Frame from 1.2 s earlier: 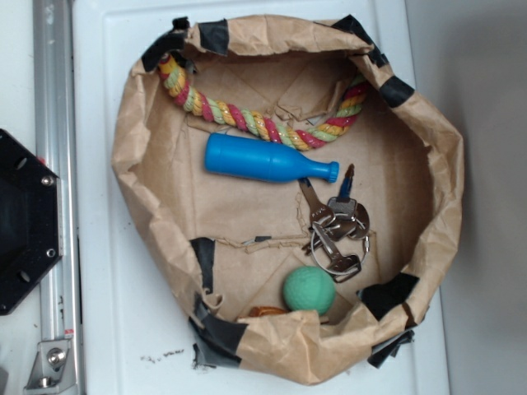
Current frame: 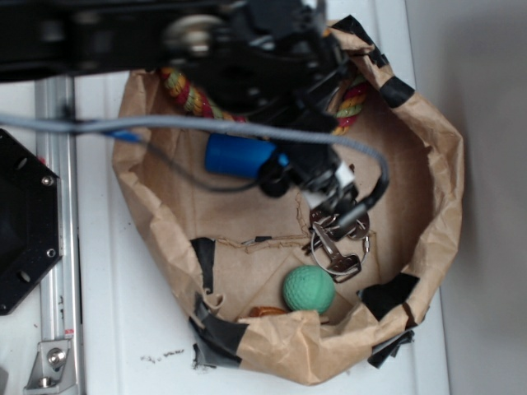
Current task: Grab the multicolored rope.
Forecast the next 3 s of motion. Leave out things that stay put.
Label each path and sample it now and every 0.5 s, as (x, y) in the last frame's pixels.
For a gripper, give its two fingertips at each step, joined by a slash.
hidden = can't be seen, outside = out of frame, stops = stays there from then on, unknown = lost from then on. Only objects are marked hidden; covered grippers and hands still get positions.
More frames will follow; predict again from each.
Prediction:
multicolored rope: (263, 123) (263, 123) (263, 123) (279, 133) (278, 144) (267, 156) (255, 158)
blue plastic bottle: (265, 160) (265, 160) (265, 160) (265, 164) (259, 179) (241, 194) (230, 196)
bunch of keys: (336, 226) (336, 226) (336, 226) (336, 226) (335, 229) (337, 236) (339, 242)
green ball: (309, 290) (309, 290) (309, 290) (309, 290) (309, 290) (314, 295) (317, 300)
robot's right gripper: (279, 111)/(331, 187) (284, 110)/(339, 167) (339, 110)/(393, 161) (350, 143)/(391, 183) (327, 170)/(349, 194) (315, 174)/(334, 197) (298, 167)/(311, 198)

